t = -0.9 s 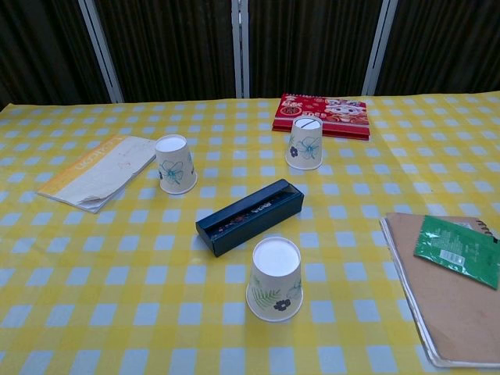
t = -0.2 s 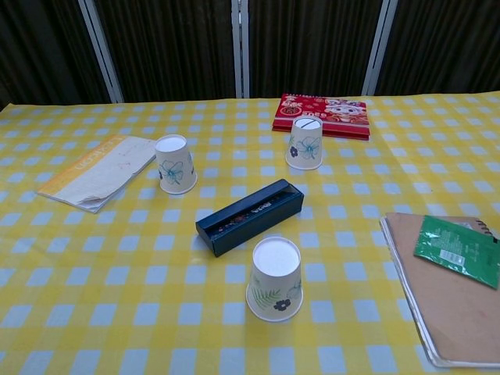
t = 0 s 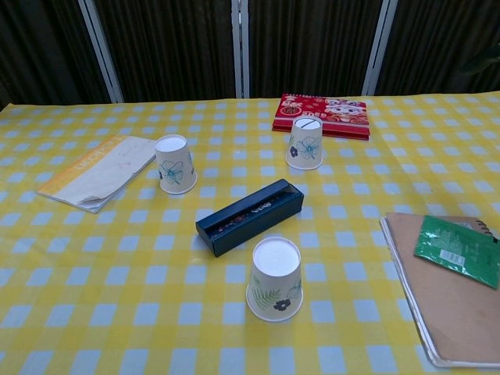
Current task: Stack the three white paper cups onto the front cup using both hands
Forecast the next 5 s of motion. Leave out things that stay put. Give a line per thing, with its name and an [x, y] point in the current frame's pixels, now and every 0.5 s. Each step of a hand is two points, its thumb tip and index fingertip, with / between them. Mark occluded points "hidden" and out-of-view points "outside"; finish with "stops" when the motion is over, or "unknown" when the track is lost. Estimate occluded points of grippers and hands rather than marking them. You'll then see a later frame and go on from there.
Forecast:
white floral paper cup with black line on its base: [305, 144] [305, 144] [305, 144] [304, 145] [299, 139] [286, 129] [322, 180] [308, 212] [287, 226] [275, 236] [275, 267]
right robot hand: [498, 109]/[461, 72] [368, 113]/[343, 70] [314, 127]/[298, 93] [300, 133]/[290, 113] [291, 128]/[284, 115] [282, 117]/[264, 99] [325, 179]/[289, 153] [307, 213]/[270, 187] [284, 229]/[250, 202] [278, 239]/[234, 205] [318, 253]/[237, 180]

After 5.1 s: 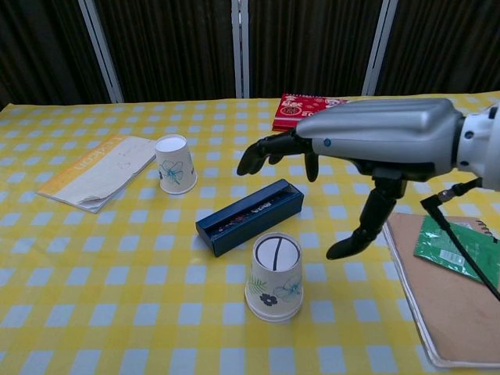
white floral paper cup: [176, 164] [176, 164] [176, 164] [176, 164] [174, 164] [167, 156] [175, 136] [211, 173] [251, 209] [272, 228] [275, 253]
right robot hand: [328, 255]/[239, 173] [402, 178]/[312, 88] outside outside outside outside outside outside outside outside outside
left robot hand: outside outside [53, 142]/[90, 48] [141, 156]/[174, 92] [180, 163]/[201, 131] [174, 151]/[178, 134] [179, 133]/[186, 113] [210, 175]/[228, 152] [251, 217]/[275, 192] [272, 242]/[308, 215] [269, 232]/[354, 165]

